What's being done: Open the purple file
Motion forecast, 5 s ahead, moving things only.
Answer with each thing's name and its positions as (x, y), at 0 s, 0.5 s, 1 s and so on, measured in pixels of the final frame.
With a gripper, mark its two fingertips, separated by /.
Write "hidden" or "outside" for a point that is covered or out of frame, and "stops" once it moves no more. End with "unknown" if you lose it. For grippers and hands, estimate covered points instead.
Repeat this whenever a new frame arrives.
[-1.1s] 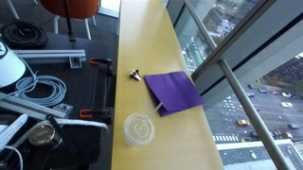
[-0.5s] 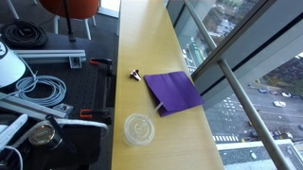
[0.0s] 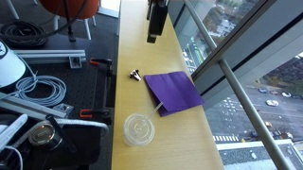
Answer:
purple file folder: (173, 93) (173, 93) (173, 93) (173, 93) (173, 93) (173, 93) (173, 94) (185, 104) (186, 99) (184, 91) (180, 86)
gripper: (150, 42)/(150, 22) (168, 80)/(168, 62) (170, 102)/(172, 84) (164, 110)/(167, 93) (162, 111)/(165, 95) (162, 110)/(164, 101) (167, 108)/(167, 108) (182, 112)/(182, 112) (206, 89)/(206, 89) (191, 59)/(191, 59) (160, 48)/(160, 48)

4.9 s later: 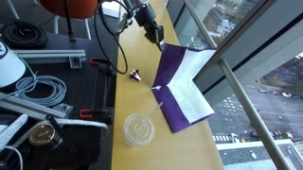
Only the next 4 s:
purple file folder: (182, 85) (166, 93) (170, 104) (181, 97) (179, 97) (178, 98) (177, 100) stops
clear plastic cup with straw: (139, 130) (138, 130) (129, 133) stops
gripper: (163, 49)/(163, 49) (143, 48)/(143, 48) (150, 54)/(150, 54) (165, 51)/(165, 51) (156, 53)/(156, 53) (158, 51)/(153, 51) (161, 50)/(154, 44) (168, 69)/(165, 57) (165, 74)/(166, 60)

